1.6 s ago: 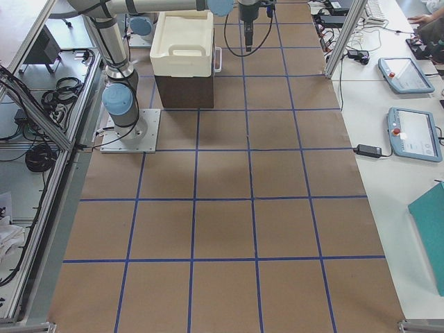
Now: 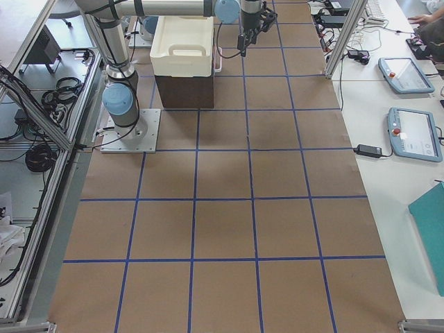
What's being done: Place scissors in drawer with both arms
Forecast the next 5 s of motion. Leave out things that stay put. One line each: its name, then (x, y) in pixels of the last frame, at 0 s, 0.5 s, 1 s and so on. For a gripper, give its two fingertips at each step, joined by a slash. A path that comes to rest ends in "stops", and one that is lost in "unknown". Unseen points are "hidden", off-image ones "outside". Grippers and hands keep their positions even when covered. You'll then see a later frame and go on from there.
robot's left gripper: outside outside/(224, 0) outside/(224, 3) (224, 2)/(226, 8) (224, 4)/(225, 10) (222, 5)/(223, 11) (222, 7)/(223, 12) (222, 8)/(223, 12) (222, 8)/(223, 11) (223, 7)/(223, 9) (225, 2)/(226, 4)
robot's right gripper: (253, 45)/(243, 56) (251, 49)/(236, 55) (246, 55)/(229, 56) (240, 59)/(224, 57) (236, 60)/(220, 57) (235, 62)/(219, 58) (234, 64)/(219, 60) (234, 65)/(219, 61) stops

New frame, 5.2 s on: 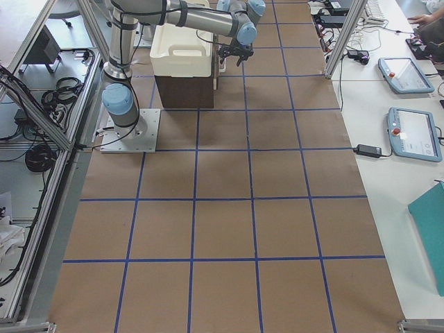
wooden drawer with white handle: (198, 64) (204, 64) (210, 64) (215, 64) (218, 64) (221, 64) (224, 64) (226, 64) stops
robot's right gripper: (236, 66)/(221, 63) (244, 63)/(229, 63) (250, 61)/(235, 62) (253, 61)/(239, 62) (257, 61)/(242, 63) (260, 62)/(245, 64) (263, 62)/(249, 65) (265, 62)/(250, 64) stops

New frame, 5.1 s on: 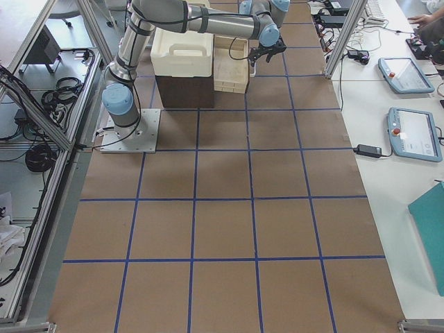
robot's left gripper: outside outside outside outside outside (238, 2)/(233, 3) (237, 19)/(232, 19) (236, 38)/(230, 38) (234, 50)/(229, 49) (232, 54)/(226, 53) (228, 56)/(223, 55)
robot's right gripper: (266, 63)/(253, 66) (266, 60)/(252, 64) (268, 47)/(255, 53) (274, 47)/(266, 58) (276, 51)/(272, 63) (277, 50)/(277, 63) (266, 46)/(267, 59) (256, 44)/(258, 58) (255, 47)/(257, 61) (254, 51)/(256, 65) (254, 51)/(256, 65)

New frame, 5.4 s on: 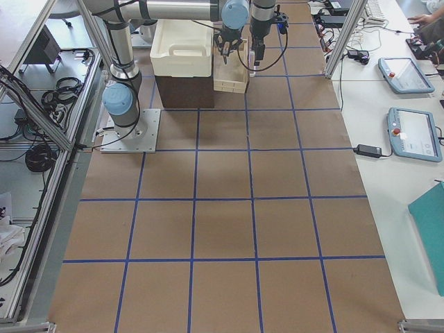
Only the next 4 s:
orange-handled scissors: (225, 53) (225, 61) stops
robot's left gripper: (227, 56)/(222, 55) (231, 55)/(217, 53) (235, 47)/(218, 46) (244, 25)/(229, 30) outside/(237, 5) outside outside stops

